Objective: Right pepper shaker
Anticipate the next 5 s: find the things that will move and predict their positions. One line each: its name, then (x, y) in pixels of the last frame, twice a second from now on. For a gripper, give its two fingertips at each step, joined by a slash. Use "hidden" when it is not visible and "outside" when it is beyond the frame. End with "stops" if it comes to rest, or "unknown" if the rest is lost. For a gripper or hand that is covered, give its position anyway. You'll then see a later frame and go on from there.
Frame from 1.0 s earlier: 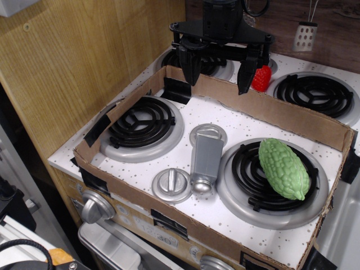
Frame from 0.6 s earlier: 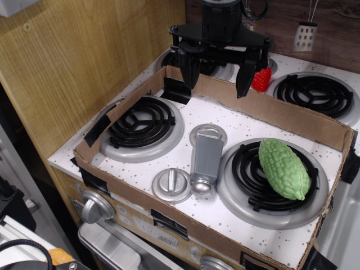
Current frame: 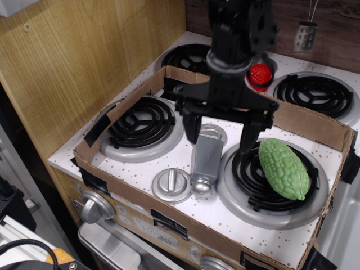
gray pepper shaker with silver cap: (206, 163) (206, 163) (206, 163) (206, 163) (204, 162) (206, 160) (216, 145) (203, 134) (190, 124) (176, 146) (181, 145)
black robot gripper: (193, 143)/(244, 154) (198, 163)/(248, 173) (192, 164)/(240, 174) (185, 167)/(231, 177) (175, 179)/(217, 187) (182, 178)/(217, 185) (196, 161)/(231, 168) (186, 143)/(221, 148) (175, 126)/(211, 128) (162, 145)/(196, 146) (163, 143)/(202, 144)

